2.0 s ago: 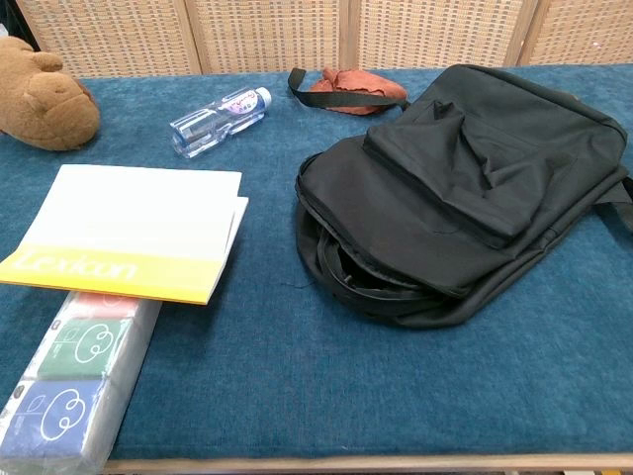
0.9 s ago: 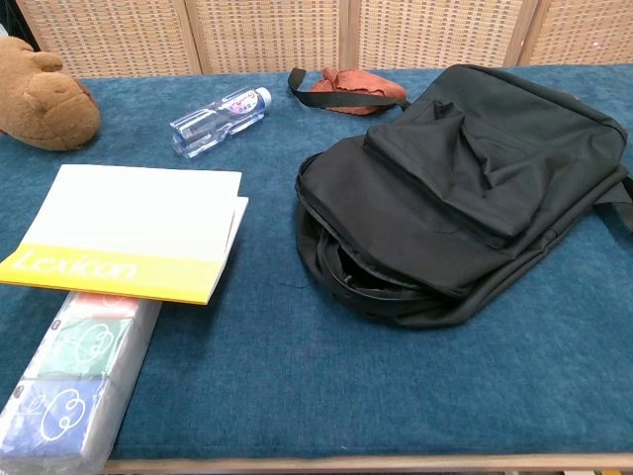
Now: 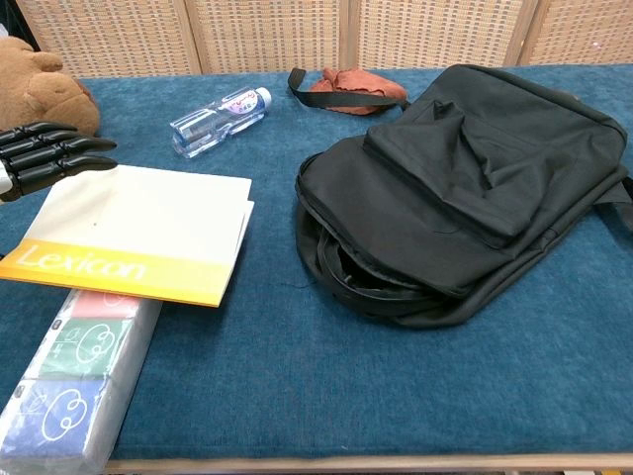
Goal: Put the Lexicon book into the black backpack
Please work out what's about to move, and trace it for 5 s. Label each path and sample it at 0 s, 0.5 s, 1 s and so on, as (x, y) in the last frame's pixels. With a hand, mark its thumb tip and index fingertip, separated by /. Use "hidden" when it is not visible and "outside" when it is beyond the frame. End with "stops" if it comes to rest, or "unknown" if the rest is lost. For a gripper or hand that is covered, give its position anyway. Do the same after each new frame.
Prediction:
white and yellow Lexicon book: (136, 233) (144, 231) (146, 235) (132, 180) (127, 58) (126, 13) (118, 2) (114, 6) (106, 8) (101, 7) (95, 4)
left hand: (38, 259)/(118, 164) (57, 257)/(135, 169) (64, 226)/(110, 219) (58, 157)/(92, 171) (37, 49)/(71, 46) (12, 0)/(54, 0) outside outside outside outside outside
right hand: outside outside outside outside outside (572, 248)/(496, 129) (458, 262)/(387, 146) (406, 282)/(347, 186) (403, 295)/(352, 208) (404, 299)/(351, 196) (404, 303)/(353, 198)

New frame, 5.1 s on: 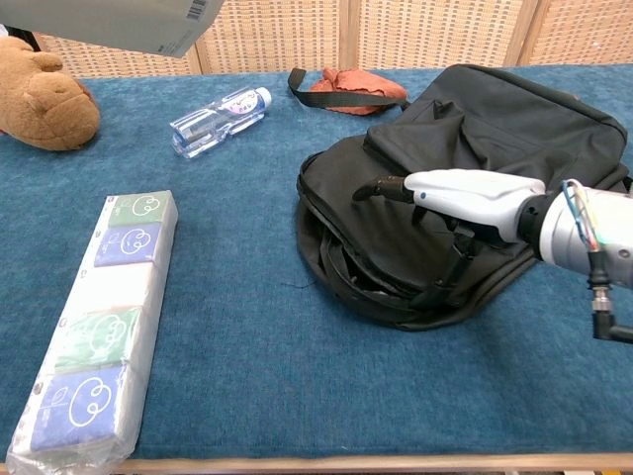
white and yellow Lexicon book: (94, 3) (83, 0) (75, 0) (71, 0) (90, 2) (172, 27) (326, 104) (404, 142) (427, 151) (435, 145) (427, 133)
black backpack: (457, 194) (457, 190) (458, 178) (458, 179) (455, 168) (457, 151) (457, 151) (460, 151) (465, 149) (469, 146) (468, 144)
left hand: outside outside outside outside outside outside (240, 83)/(275, 66) (344, 124)/(377, 109) (382, 140)/(412, 126) (393, 136)/(423, 122) (389, 133)/(419, 119)
right hand: (405, 304)/(353, 199) (395, 278)/(367, 224) (390, 246)/(374, 200) (398, 185)/(395, 149) (449, 80)/(454, 50) (514, 1)/(518, 0) (505, 18)/(518, 1) (515, 38)/(528, 4) (524, 43)/(536, 9) (529, 42)/(542, 7) (532, 35)/(545, 1)

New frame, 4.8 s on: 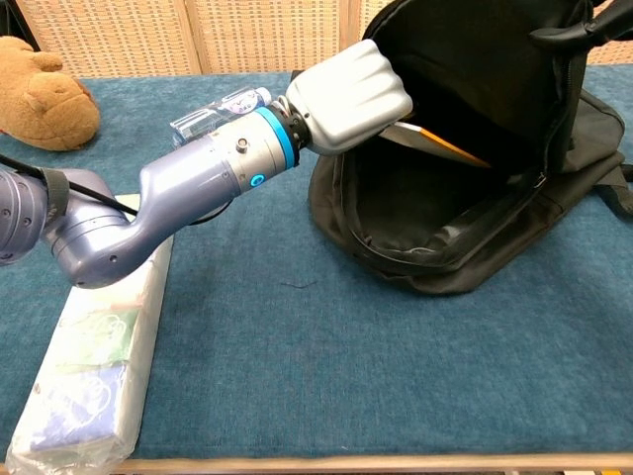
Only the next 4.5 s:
white and yellow Lexicon book: (423, 132) (433, 135) (423, 143) (411, 171) (408, 176) (408, 179) (396, 188) (393, 194) stops
black backpack: (468, 144) (469, 144) (471, 144) (471, 144) (468, 150) (462, 169) (461, 174) (458, 182) stops
left hand: (384, 129)/(412, 115) (400, 142)/(431, 129) (388, 153)/(448, 117) (322, 153)/(417, 56) (221, 107)/(200, 29) (110, 50)/(102, 0) (96, 56)/(79, 0) (85, 64)/(48, 1) (78, 68)/(30, 2) outside
right hand: (530, 36)/(544, 2) (534, 34)/(548, 0) (547, 29)/(559, 0) (549, 30)/(561, 0) (528, 55)/(538, 19) (455, 132)/(454, 84) (400, 205)/(394, 164) (430, 210)/(395, 114) (523, 215)/(486, 86) (631, 218)/(621, 90)

